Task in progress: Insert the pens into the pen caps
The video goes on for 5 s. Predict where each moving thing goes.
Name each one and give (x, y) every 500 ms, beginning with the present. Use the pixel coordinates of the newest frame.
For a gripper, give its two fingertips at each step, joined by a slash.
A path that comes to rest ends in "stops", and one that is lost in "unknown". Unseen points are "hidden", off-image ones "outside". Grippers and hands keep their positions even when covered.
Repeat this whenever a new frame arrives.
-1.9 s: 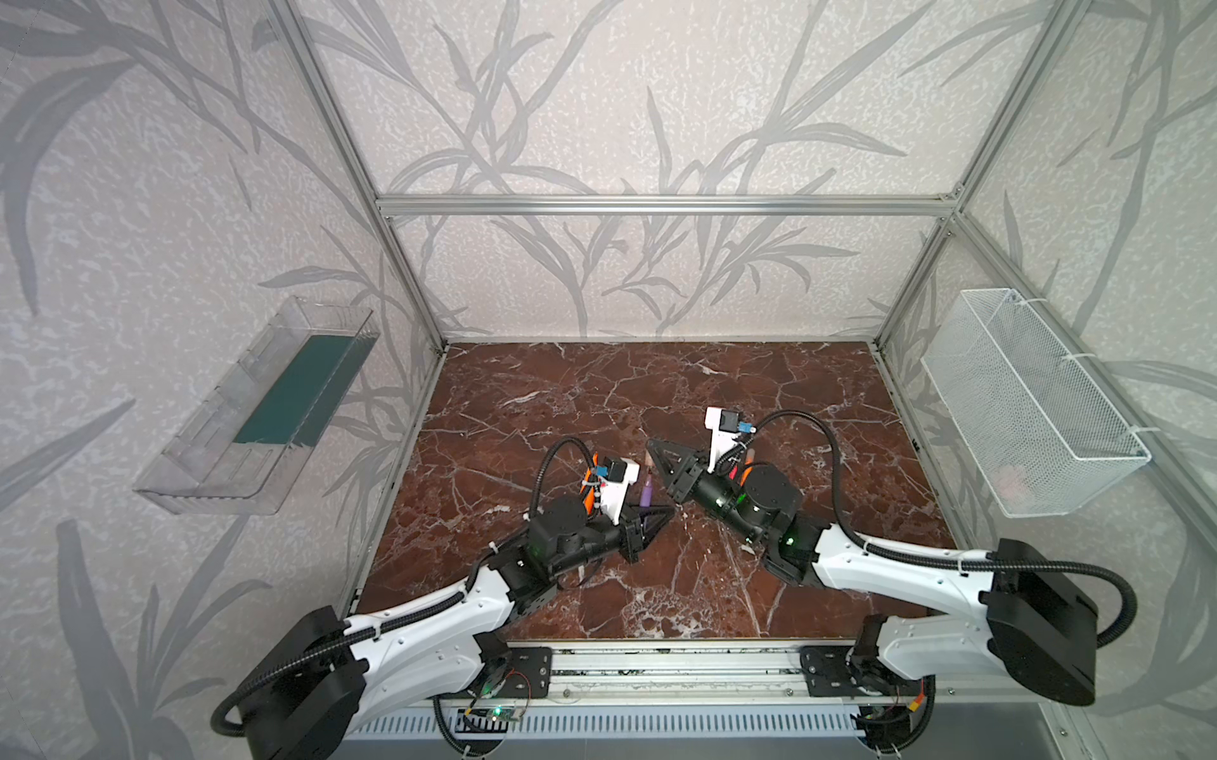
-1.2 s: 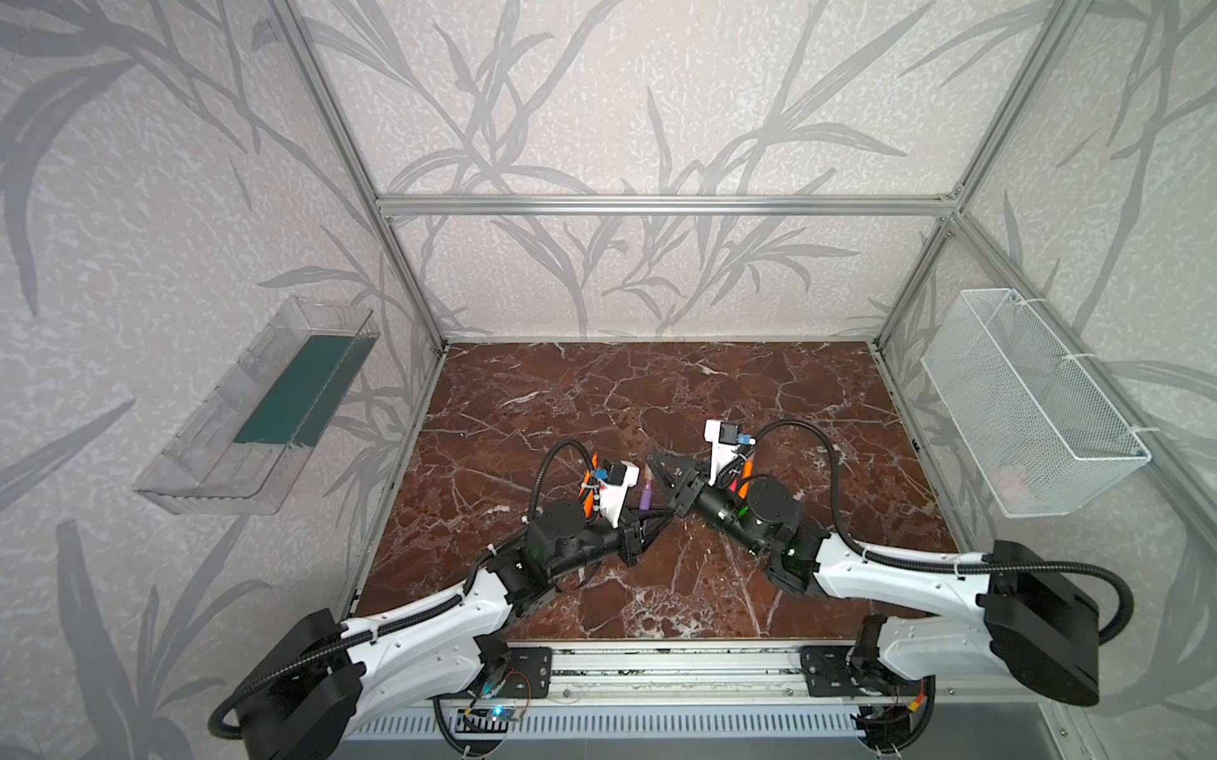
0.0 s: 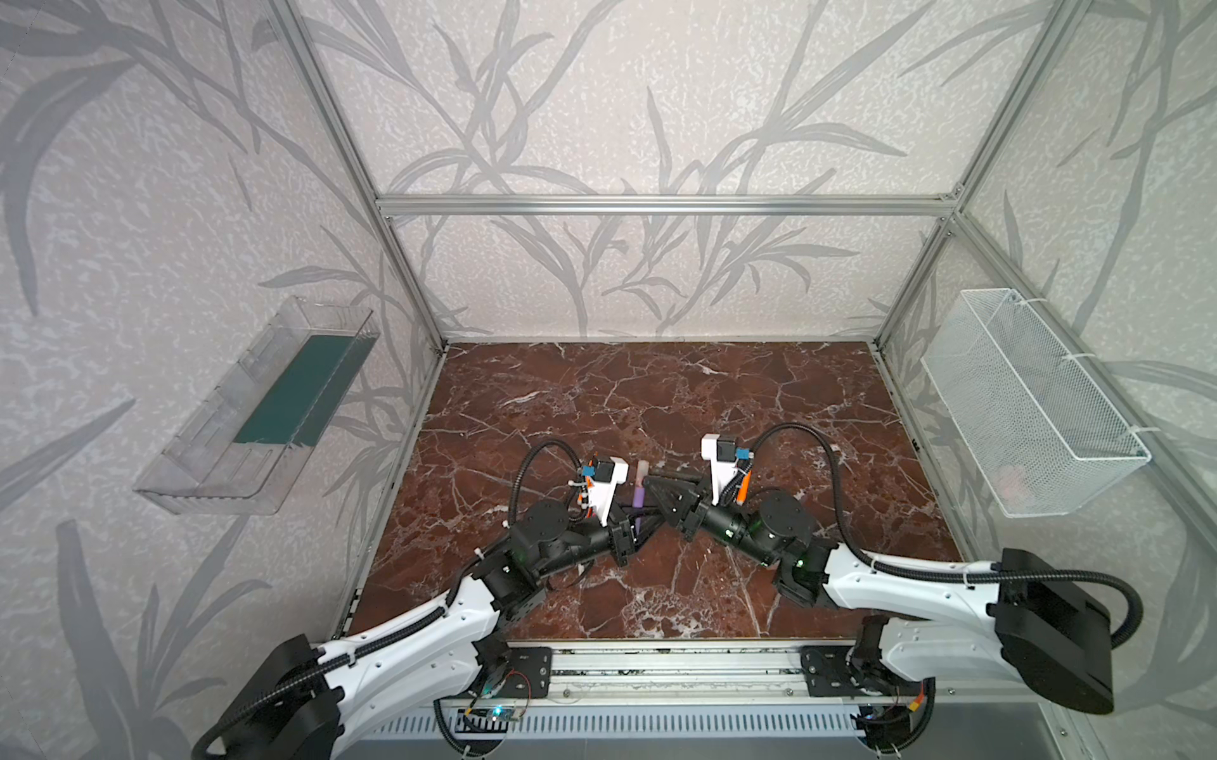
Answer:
right gripper: (643, 483)/(650, 473) (644, 465)/(662, 452) (637, 461)/(656, 449) (630, 464)/(644, 454) (632, 464)/(643, 454) (631, 460)/(640, 450) (625, 454)/(635, 445) (621, 455)/(631, 445) (628, 474)/(637, 465) (638, 510)/(649, 501) (636, 526)/(650, 516)

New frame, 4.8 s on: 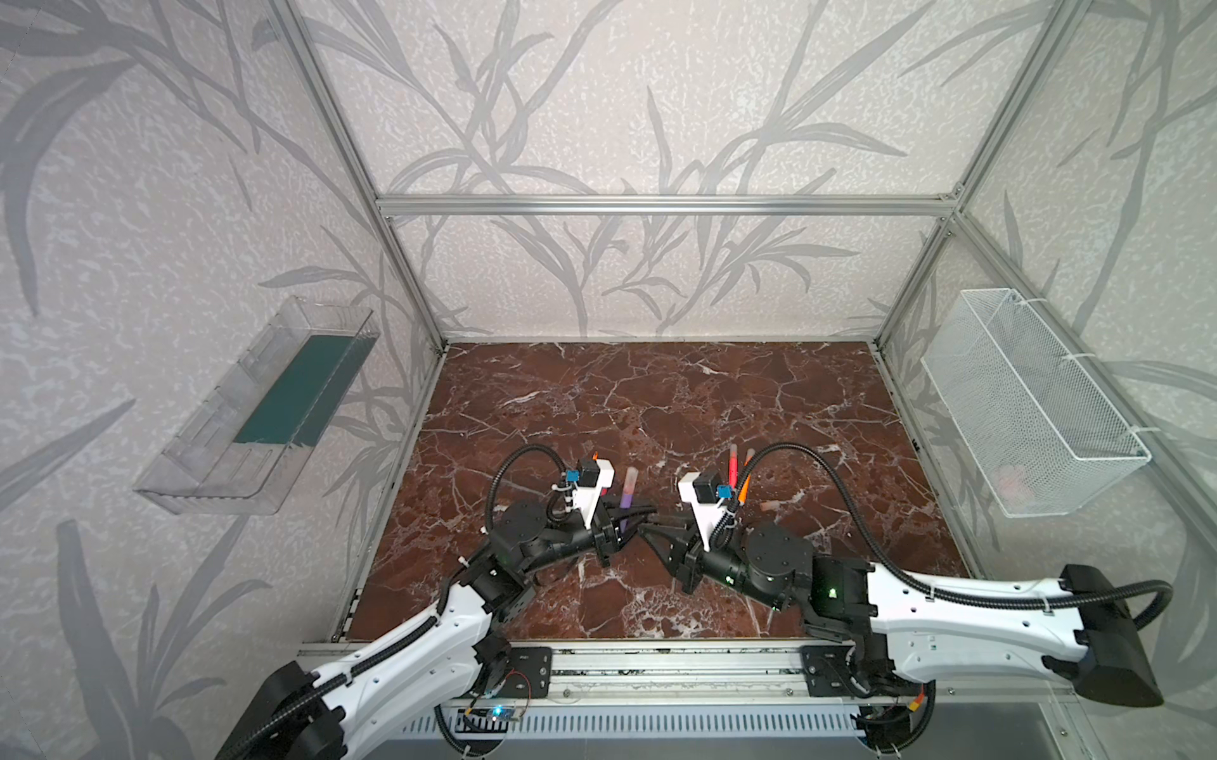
purple pen: (624, 505) (630, 515) (637, 524) (695, 508) (730, 496) (714, 496) stops
translucent pen cap: (631, 477) (637, 487) (643, 498) (703, 481) (745, 469) hidden hidden (707, 467) stops
left gripper: (654, 513)/(646, 509) (656, 522)/(648, 516) (658, 530)/(650, 522) (642, 517)/(627, 511) (627, 506)/(606, 503) (615, 504)/(592, 502) stops
right gripper: (639, 528)/(652, 519) (633, 522)/(647, 512) (627, 517)/(643, 505) (691, 497)/(703, 488) (728, 482)/(741, 475) (705, 479)/(720, 477) (702, 479)/(722, 477) (709, 479)/(728, 477) (727, 480)/(741, 475) (746, 481)/(754, 473) (744, 481)/(752, 474)

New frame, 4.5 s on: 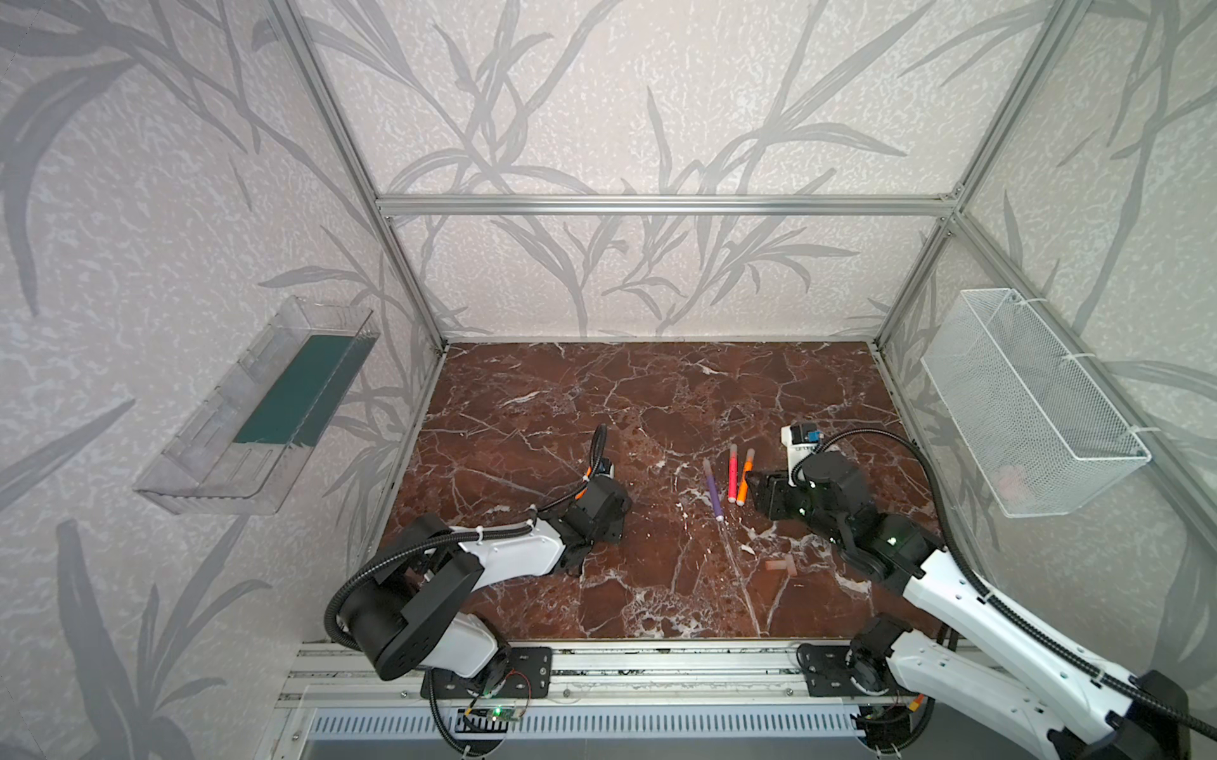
left gripper: (612, 507)/(590, 502) (612, 507)/(590, 502) (611, 507)/(591, 502) (608, 507)/(592, 502) (615, 509)/(603, 504) (640, 512)/(629, 507) (649, 516)/(640, 510) stops
right gripper: (747, 481)/(755, 473) (744, 481)/(752, 474) (740, 482)/(749, 475) (739, 483)/(749, 475) (721, 489)/(731, 480) (668, 506)/(682, 493) (647, 499)/(659, 490) (649, 495)/(662, 487) (647, 494)/(661, 486) (653, 492)/(669, 485) (667, 488)/(684, 484)

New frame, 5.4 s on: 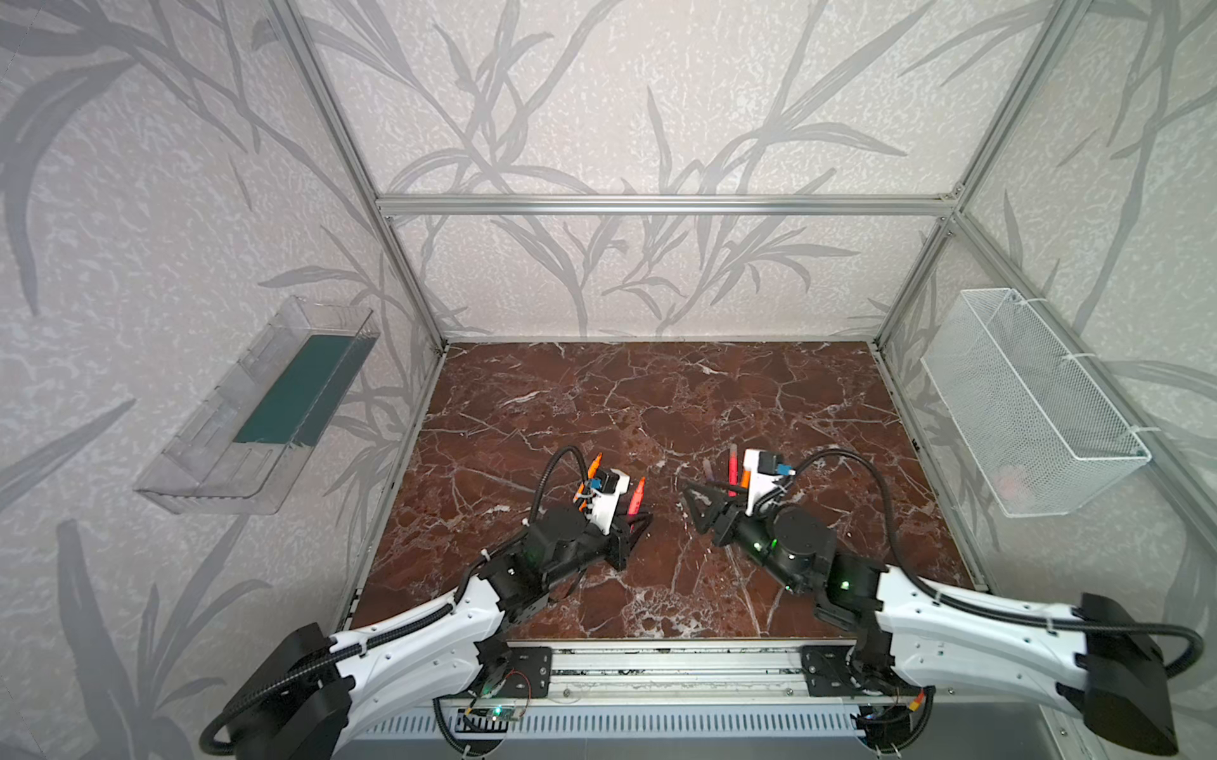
pink pen: (635, 503) (634, 491) (632, 478) (629, 469) (629, 469) (629, 469) (629, 469) (632, 471) (644, 479) (677, 501) (686, 497)
translucent pen cap: hidden hidden (753, 519) (753, 519) (753, 519) (753, 519) (753, 519) (756, 514) (769, 488) (749, 477) (730, 466)
left gripper: (650, 517)/(639, 515) (649, 503)/(637, 502) (647, 490)/(634, 490) (645, 481)/(631, 483) (645, 481)/(631, 483) (645, 481)/(631, 483) (645, 481)/(631, 483) (647, 483)/(634, 484) (661, 492)/(649, 491) (692, 514)/(681, 512) (703, 512)/(692, 509)
right gripper: (679, 484)/(696, 483) (706, 499)/(722, 494) (733, 513)/(748, 505) (742, 522)/(759, 513) (744, 517)/(762, 512) (745, 515)/(763, 511) (747, 515)/(761, 512) (750, 511)/(761, 508) (765, 489)/(773, 482) (745, 479)/(753, 471) (726, 468)/(734, 460)

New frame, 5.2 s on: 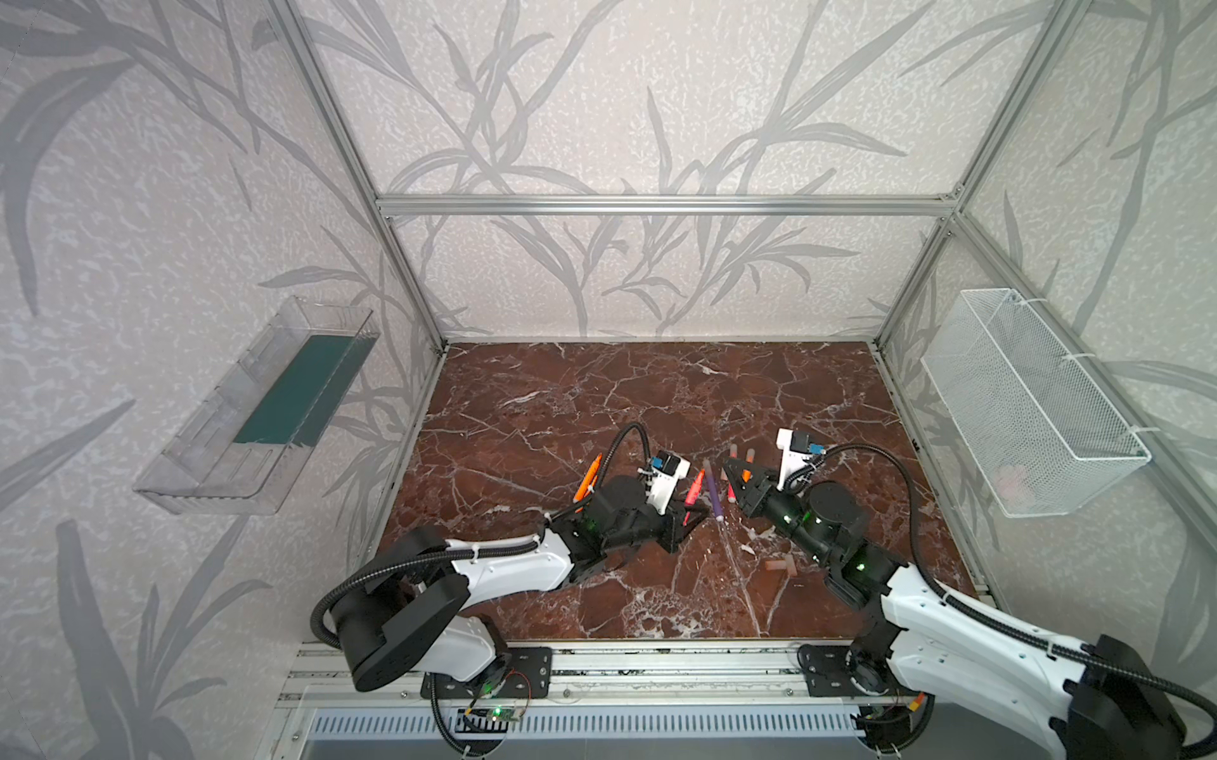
translucent pen cap: (723, 462) (711, 454) (708, 454) (705, 454) (702, 458) (696, 466) (688, 471) stops
right gripper: (719, 464)/(726, 456) (709, 454)/(716, 448) (706, 453)/(714, 447) (703, 453)/(711, 447) (701, 456)/(708, 450) (694, 463)/(702, 457) (686, 469)/(695, 463) (677, 484)/(690, 477) (683, 473)/(697, 463) (672, 465)/(684, 458) (670, 459)/(681, 453)

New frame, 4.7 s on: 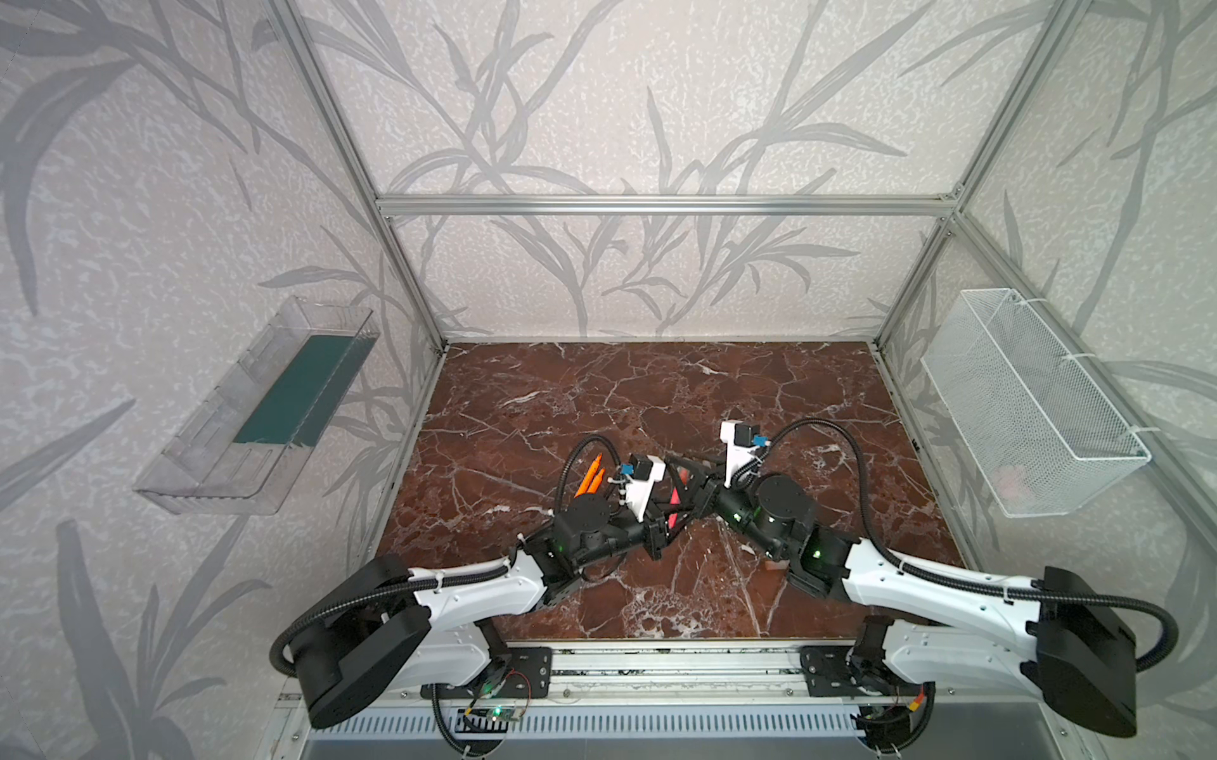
pink pen: (673, 503) (675, 502) (667, 498) (659, 495) (649, 500) (637, 507) (645, 515) (634, 485) (647, 492) (656, 496) (700, 474)
translucent pen cap: (681, 473) (683, 471) hidden hidden hidden hidden hidden (637, 446) (655, 463) (666, 469) (716, 444)
left gripper: (692, 515)/(683, 507) (692, 513)/(683, 507) (686, 510)/(677, 504) (680, 506)/(671, 500) (665, 513)/(656, 507) (648, 522)/(639, 517) (658, 530)/(648, 523) (655, 492)/(646, 489) (662, 504)/(651, 499) (666, 511)/(652, 502) (672, 483)/(635, 470)
right gripper: (667, 462)/(679, 456) (671, 458)/(683, 450) (666, 455)/(677, 448) (661, 453)/(672, 445) (651, 461)/(662, 454) (639, 471)/(650, 465) (648, 478)/(659, 470) (640, 503)/(654, 499) (649, 492)/(664, 486) (650, 486)/(664, 481) (701, 455)/(713, 451)

